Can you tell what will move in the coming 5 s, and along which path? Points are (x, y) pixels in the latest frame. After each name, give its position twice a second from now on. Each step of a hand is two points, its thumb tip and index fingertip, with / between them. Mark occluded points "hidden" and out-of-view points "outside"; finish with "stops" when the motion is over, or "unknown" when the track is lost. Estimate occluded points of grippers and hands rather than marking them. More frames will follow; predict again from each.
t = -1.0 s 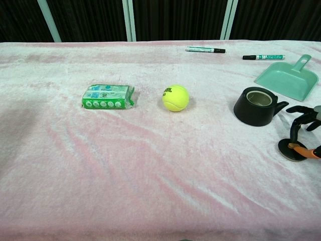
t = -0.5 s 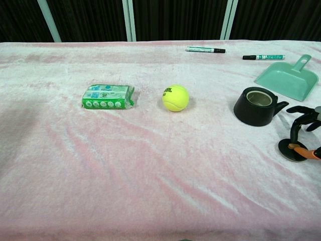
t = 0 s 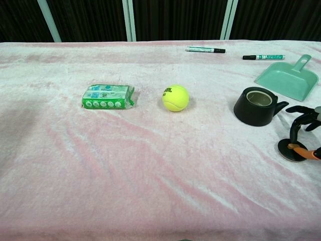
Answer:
black teapot lid with brown knob: (292, 150) (290, 150) (291, 118) (288, 86) (276, 81) (268, 88) (265, 93) (262, 96) stops
right robot hand: (295, 149)/(293, 142) (292, 149)/(291, 142) (295, 116)/(293, 109) (291, 83)/(290, 77) (278, 78)/(277, 73) (269, 85)/(269, 80) (266, 90)/(266, 84) (263, 94)/(262, 89) (261, 97)/(260, 92) (261, 99)/(259, 87) (263, 104)/(256, 63)

